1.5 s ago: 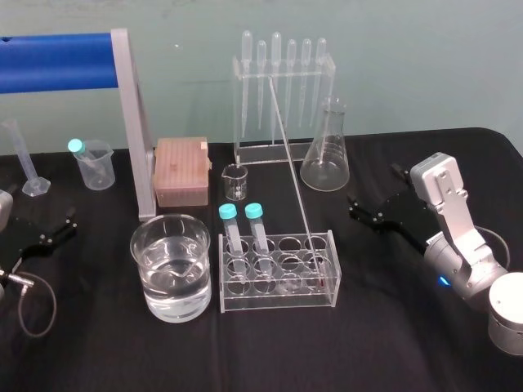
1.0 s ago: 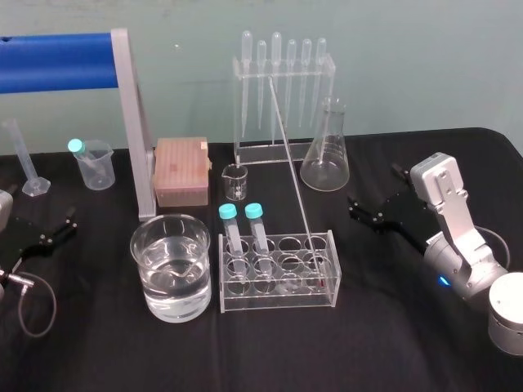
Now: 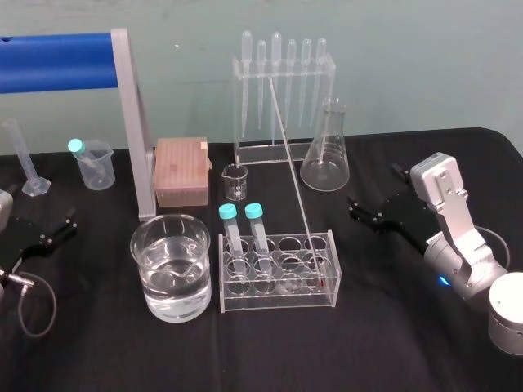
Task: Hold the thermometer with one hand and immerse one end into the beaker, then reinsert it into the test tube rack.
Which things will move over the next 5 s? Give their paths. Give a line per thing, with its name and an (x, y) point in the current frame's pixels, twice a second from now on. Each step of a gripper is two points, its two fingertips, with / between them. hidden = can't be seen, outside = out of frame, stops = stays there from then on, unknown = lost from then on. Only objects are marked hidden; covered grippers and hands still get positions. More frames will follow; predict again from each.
robot's right gripper: (349, 193)/(391, 167) (359, 171)/(404, 149) (348, 108)/(393, 89) (302, 99)/(345, 80) (275, 107)/(320, 93) (260, 119)/(305, 108) (256, 125)/(301, 115) (254, 129)/(298, 119) (253, 129)/(296, 120) (253, 129)/(296, 120) (262, 126)/(287, 121)

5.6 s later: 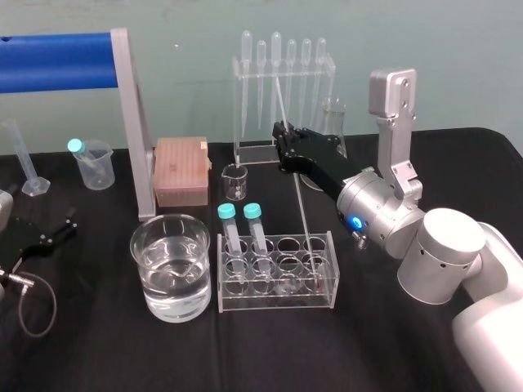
glass thermometer with red tip: (297, 184) (297, 184) (296, 164) (293, 131) (290, 98) (257, 78) (204, 82) (164, 100) (141, 122) (134, 150) (142, 174)
robot's right gripper: (275, 126)/(279, 125) (276, 126)/(279, 125) (283, 114)/(286, 113) (294, 78)/(298, 78) (293, 17)/(297, 16) outside outside (125, 20)/(128, 18) (104, 70)/(107, 67) (95, 104)/(97, 101) (104, 127)/(107, 124)

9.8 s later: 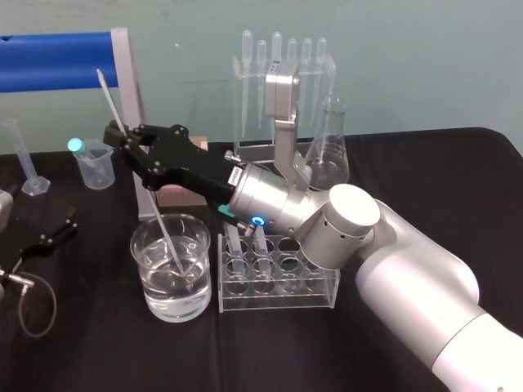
glass thermometer with red tip: (145, 181) (145, 181) (145, 181) (145, 181) (144, 164) (152, 111) (219, 86) (301, 97) (311, 124) (310, 142) (306, 154)
robot's right gripper: (105, 131)/(108, 128) (105, 131)/(108, 128) (105, 131)/(108, 128) (105, 131)/(108, 128) (105, 125)/(107, 122) (121, 48)/(123, 45) outside (301, 19)/(304, 16) (295, 72)/(298, 71) (294, 88)/(297, 86) (288, 102)/(291, 100)

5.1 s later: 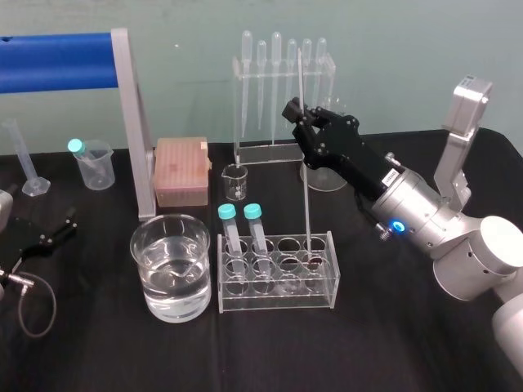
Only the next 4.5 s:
glass thermometer with red tip: (305, 157) (303, 168) (303, 169) (304, 169) (302, 171) (294, 181) (288, 185) stops
robot's right gripper: (287, 105)/(289, 103) (285, 116)/(287, 114) (285, 117)/(287, 115) (285, 116)/(288, 114) (285, 116)/(288, 114) (275, 118)/(291, 107) (267, 123)/(299, 103) (267, 123)/(302, 101) (334, 115)/(382, 102) (349, 149)/(396, 139)

